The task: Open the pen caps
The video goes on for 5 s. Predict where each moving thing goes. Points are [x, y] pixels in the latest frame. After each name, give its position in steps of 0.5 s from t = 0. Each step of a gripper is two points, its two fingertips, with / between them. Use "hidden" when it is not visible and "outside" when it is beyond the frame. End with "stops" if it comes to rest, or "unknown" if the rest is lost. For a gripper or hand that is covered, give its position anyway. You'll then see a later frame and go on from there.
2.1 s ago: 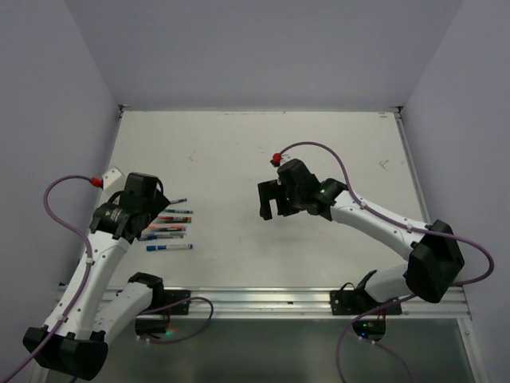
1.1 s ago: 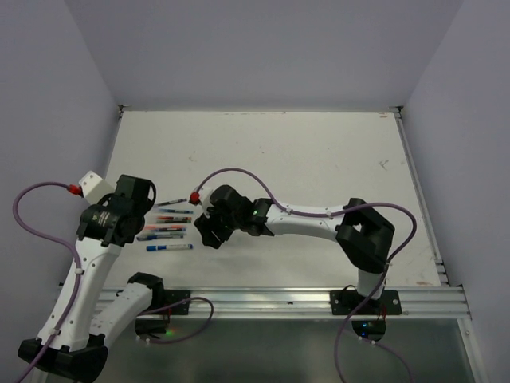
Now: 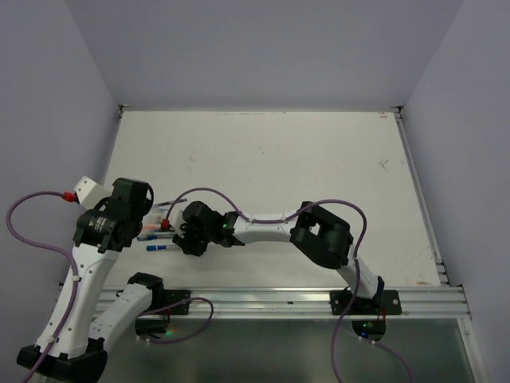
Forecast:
robot's left gripper: [116, 231]/[137, 204] [117, 226]/[137, 198] [116, 226]/[135, 198] [116, 226]/[135, 198] [117, 225]/[136, 197] [118, 224]/[137, 196] [116, 224]/[135, 196] [115, 216]/[134, 187] stops
robot's right gripper: [185, 252]/[186, 246] [183, 251]/[185, 246] [184, 249]/[184, 247] [186, 249]/[187, 243] [180, 246]/[181, 239] [183, 248]/[185, 241] [181, 251]/[183, 239] [177, 243]/[181, 228] [180, 251]/[183, 237] stops

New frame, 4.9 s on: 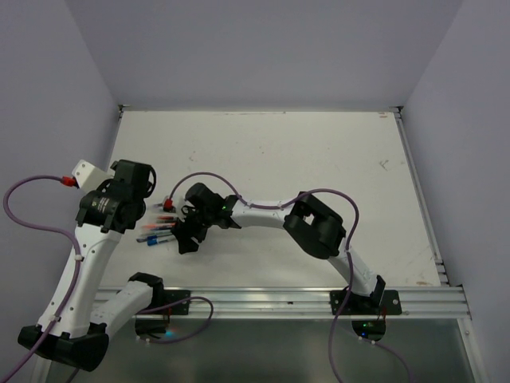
white marker with blue end: [171, 239] [171, 239] [171, 239] [171, 239] [171, 243] [171, 241] hidden hidden [236, 235] [240, 216] [232, 208]
blue marker cap: [152, 243] [152, 243] [152, 243] [152, 243] [152, 247] [152, 243] hidden hidden [223, 223] [228, 202] [220, 193]
robot's left gripper: [116, 215]/[135, 186] [116, 214]/[135, 186] [116, 214]/[135, 186] [117, 213]/[136, 185] [117, 213]/[136, 185] [118, 212]/[137, 184] [119, 213]/[137, 184] [123, 207]/[142, 180] [179, 184]/[199, 173] [209, 186]/[221, 181] [211, 187]/[221, 182]
robot's right gripper: [181, 252]/[186, 237] [176, 244]/[181, 230] [177, 242]/[182, 229] [179, 244]/[184, 230] [181, 245]/[185, 233] [181, 244]/[183, 236] [185, 248]/[186, 244] [214, 257]/[215, 253] [248, 237]/[251, 233] [247, 225]/[250, 222] [239, 217]/[242, 214]

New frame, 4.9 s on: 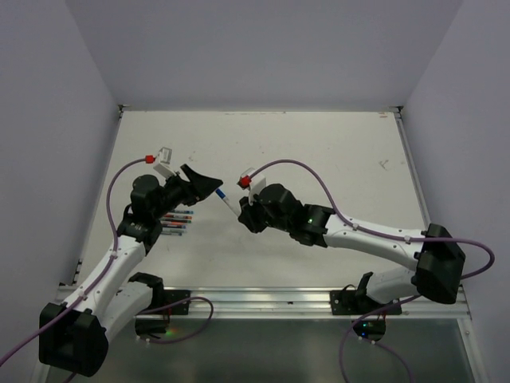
white marker with blue end: [232, 208] [230, 207] [229, 206] [227, 206] [226, 207] [226, 207] [253, 204] [290, 198] [326, 193] [340, 191] [330, 184]
robot's left gripper: [211, 186]/[221, 181] [213, 187]/[220, 184] [214, 188]/[220, 185] [217, 187]/[219, 186] [216, 188]/[218, 188] [213, 189]/[215, 188] [202, 174]/[205, 173] [210, 171]/[213, 170] [258, 184]/[261, 184] [276, 186]/[279, 186] [291, 184]/[294, 184]
robot's right gripper: [240, 218]/[243, 215] [236, 217]/[239, 214] [231, 212]/[235, 209] [231, 213]/[234, 210] [223, 207]/[224, 206] [222, 211]/[224, 209] [233, 220]/[236, 218] [269, 213]/[272, 212] [330, 192]/[333, 192] [344, 191]/[347, 191] [332, 185]/[335, 185]

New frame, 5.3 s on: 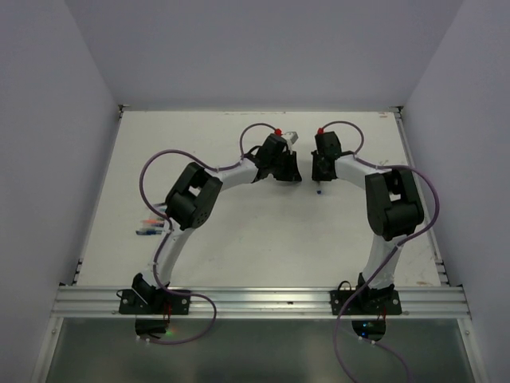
white marker with blue end: [319, 178] [316, 175] [328, 179] [347, 194] [349, 196] [349, 197] [348, 197] [348, 197] hidden hidden [348, 197]
robot's left gripper: [297, 180]/[300, 180] [297, 179]/[300, 179] [290, 173]/[293, 173] [283, 167]/[287, 167] [281, 166]/[287, 166] [276, 165]/[287, 165] [264, 169]/[280, 169] [214, 145]/[234, 140] [151, 183]/[170, 170] [132, 202]/[147, 184] [118, 208]/[129, 185]
robot's right gripper: [317, 178]/[320, 178] [312, 175]/[315, 176] [328, 181]/[331, 182] [346, 196]/[349, 197] [344, 198]/[354, 200] [341, 198]/[353, 201] [339, 199]/[358, 203] [292, 191]/[312, 187] [227, 195]/[239, 187] [195, 192]/[204, 182] [179, 201]/[186, 190]

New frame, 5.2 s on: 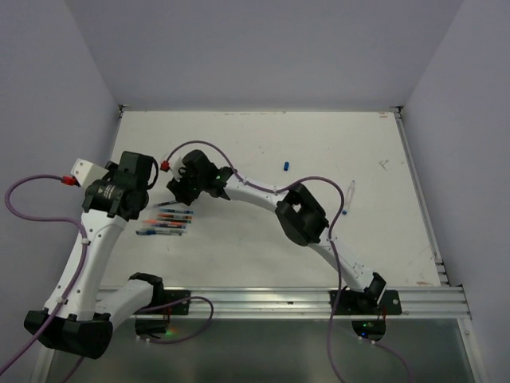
thin dark purple pen: [171, 203] [170, 202] [170, 200] [192, 189] [220, 185] [233, 186] stops
clear pen cap: [151, 207] [152, 200] [153, 196] [176, 181] [206, 173] [221, 172] [224, 172] [225, 172] [226, 169] stops
robot's left gripper: [119, 207]/[130, 185] [118, 206]/[129, 183] [118, 204]/[129, 181] [124, 195]/[137, 173] [175, 174]/[190, 162] [213, 172]/[227, 164] [218, 173]/[230, 166] [225, 167]/[226, 166] [228, 166]/[228, 165] stops
robot's right gripper: [177, 200]/[183, 189] [179, 206]/[182, 199] [178, 203]/[179, 201] [198, 198]/[199, 196] [231, 195]/[233, 193] [242, 194]/[244, 193] [246, 197]/[247, 195] [244, 198]/[246, 196] [233, 197]/[246, 187] [226, 200]/[248, 185] [230, 198]/[244, 188]

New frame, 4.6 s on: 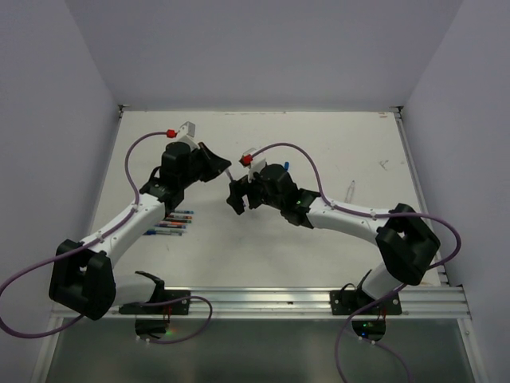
thin dark purple pen: [234, 184] [234, 185] [233, 185] [233, 187] [236, 194] [278, 181] hidden hidden [355, 200] [355, 203] [355, 206]
clear pen cap: [226, 168] [227, 168] [224, 168] [224, 169] [222, 170] hidden [246, 156] hidden hidden hidden [280, 171]
robot's left gripper: [228, 163]/[229, 163] [229, 163]/[229, 162] [224, 161]/[224, 161] [223, 163]/[223, 163] [217, 156]/[218, 156] [210, 135]/[211, 135] [248, 148]/[249, 148] [263, 155]/[264, 155] [270, 156]/[271, 156] [280, 165]/[280, 166] [282, 167]/[282, 167]
robot's right gripper: [228, 200]/[247, 186] [232, 197]/[240, 191] [233, 194]/[234, 193] [233, 197]/[235, 196] [236, 208]/[238, 207] [257, 214]/[259, 213] [337, 182]/[339, 182] [355, 204]/[357, 205] [352, 206]/[355, 207] [350, 206]/[356, 209] [348, 204]/[355, 208]

